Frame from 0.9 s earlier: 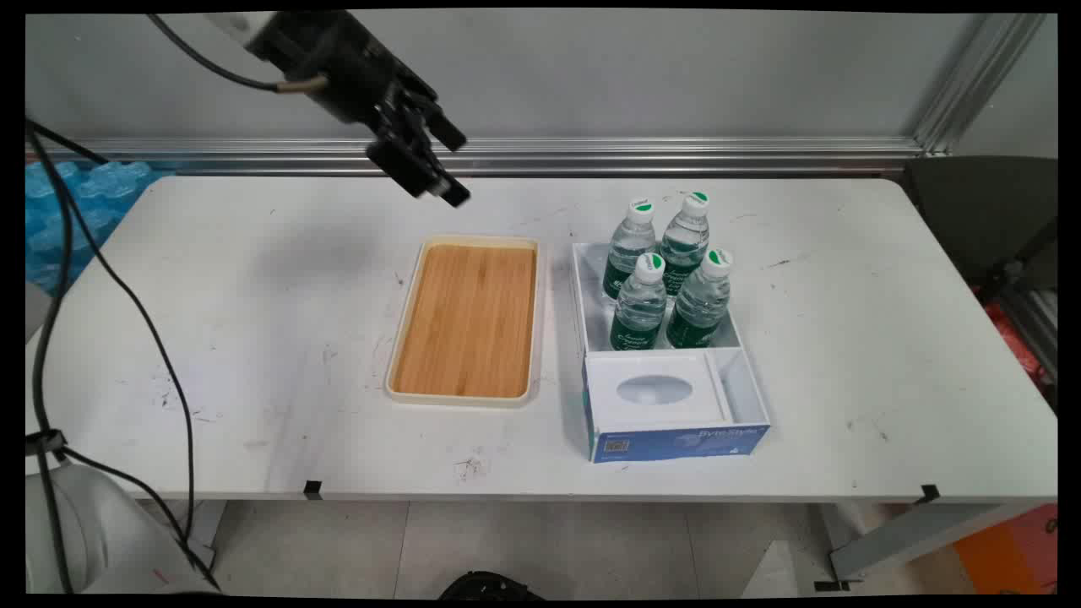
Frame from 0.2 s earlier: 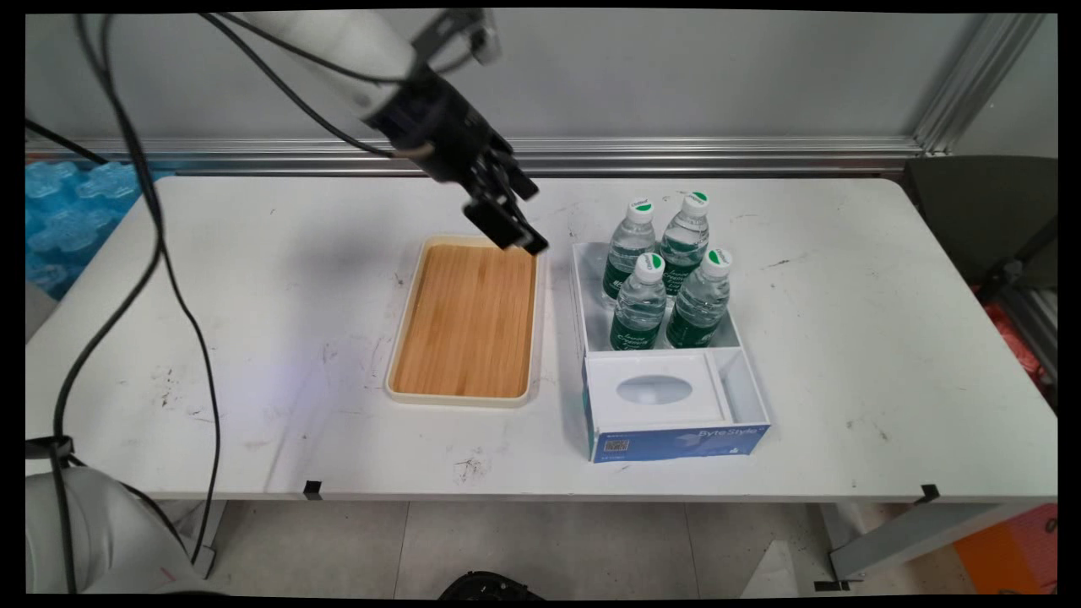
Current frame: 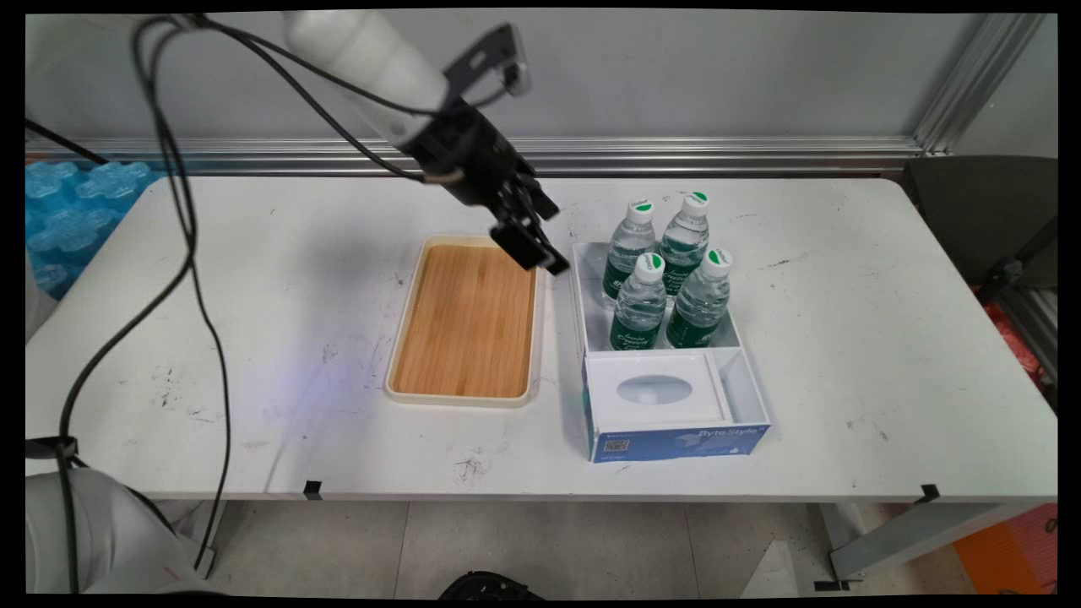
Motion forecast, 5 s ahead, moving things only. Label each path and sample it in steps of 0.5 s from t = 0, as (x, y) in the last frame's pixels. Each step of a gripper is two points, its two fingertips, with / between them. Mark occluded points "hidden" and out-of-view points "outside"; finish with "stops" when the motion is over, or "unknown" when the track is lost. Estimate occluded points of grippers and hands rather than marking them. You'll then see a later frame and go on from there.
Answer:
water bottle with green label: (638, 307) (638, 307) (638, 307) (640, 304) (637, 281) (634, 257) (597, 215) (543, 202) (481, 227) (418, 252) (408, 281)
black robot gripper: (561, 267)/(552, 213) (605, 302)/(598, 248) (638, 324)/(630, 270) (653, 323)/(644, 280) (651, 296)/(643, 254) (649, 268)/(641, 225) (613, 227)/(606, 185) (559, 216)/(553, 174) (495, 240)/(491, 198) (430, 264)/(428, 223) (421, 291)/(419, 252)

